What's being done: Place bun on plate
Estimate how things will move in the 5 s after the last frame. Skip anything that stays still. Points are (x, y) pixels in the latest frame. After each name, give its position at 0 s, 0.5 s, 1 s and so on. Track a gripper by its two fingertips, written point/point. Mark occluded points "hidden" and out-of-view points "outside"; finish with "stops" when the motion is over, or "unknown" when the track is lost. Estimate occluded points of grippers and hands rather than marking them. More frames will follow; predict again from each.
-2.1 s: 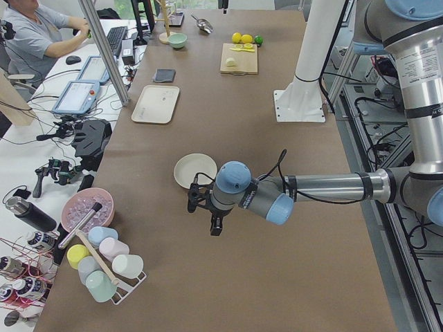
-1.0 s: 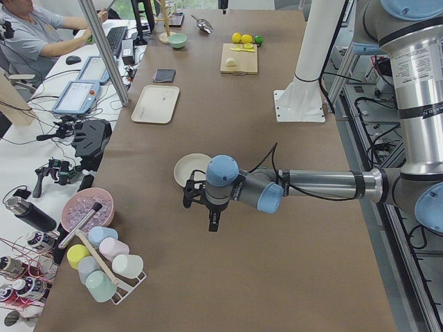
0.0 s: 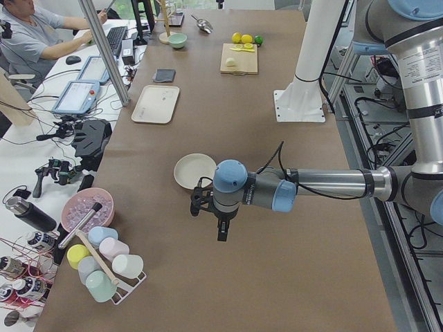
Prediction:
round cream plate: (195, 171) (195, 171) (195, 171) (195, 171) (195, 171) (195, 171) (195, 171) (195, 171) (195, 171) (199, 154) (204, 131)
robot's left gripper: (222, 236)/(225, 212) (221, 236)/(224, 212) (219, 234)/(222, 210) (217, 232)/(220, 207) (200, 213)/(206, 192) (196, 205)/(201, 185) (188, 198)/(192, 181) (186, 194)/(189, 178) (189, 194)/(192, 180) (190, 188)/(190, 182) (188, 155)/(188, 154)

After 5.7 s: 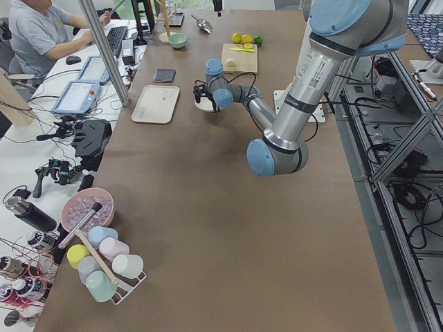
round cream plate: (211, 100) (215, 100) (218, 100) stops
small pale bun: (230, 62) (230, 62) (230, 62) (230, 62) (230, 62) (230, 62) (230, 62) (228, 59) (227, 66) (226, 82) (225, 98)
robot's left gripper: (215, 113)/(215, 112) (224, 110)/(224, 110) (223, 111)/(223, 107) (222, 113)/(219, 100) (221, 113)/(219, 99) (221, 112)/(218, 99) (220, 113)/(217, 99) (221, 113)/(218, 99) (217, 128)/(215, 113) (214, 162)/(214, 145) (214, 176)/(216, 156)
robot's right gripper: (219, 15)/(216, 10) (218, 25)/(216, 20) (221, 30)/(218, 26) (225, 44)/(223, 39) (224, 58)/(223, 52) (228, 64)/(227, 58) (231, 65)/(230, 61) (228, 62)/(228, 61) (223, 68)/(223, 67) (224, 91)/(224, 91) (223, 100)/(223, 99)

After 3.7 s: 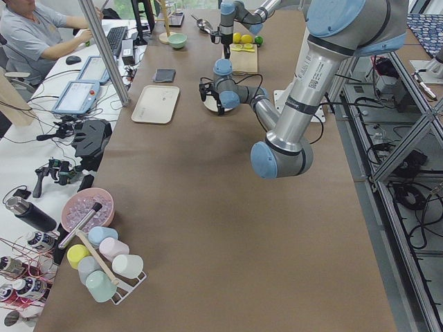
small pale bun: (227, 57) (226, 74) (225, 90) (224, 98) stops
robot's left gripper: (220, 115)/(217, 101) (214, 145)/(213, 130) (213, 171)/(215, 152) (214, 177)/(216, 157) (213, 177)/(216, 157) (213, 177)/(216, 157) (213, 177)/(216, 157) (213, 180)/(216, 160) (213, 197)/(218, 177) (215, 215)/(220, 193) (222, 223)/(227, 201)
robot's right gripper: (225, 63)/(225, 62) (223, 77)/(223, 77) (224, 98)/(224, 97) (222, 101)/(222, 99) (221, 101)/(221, 99) (221, 101)/(221, 98) (220, 101)/(220, 93) (218, 84)/(218, 76) (213, 49)/(213, 43) (218, 23)/(215, 17) (223, 15)/(219, 9)

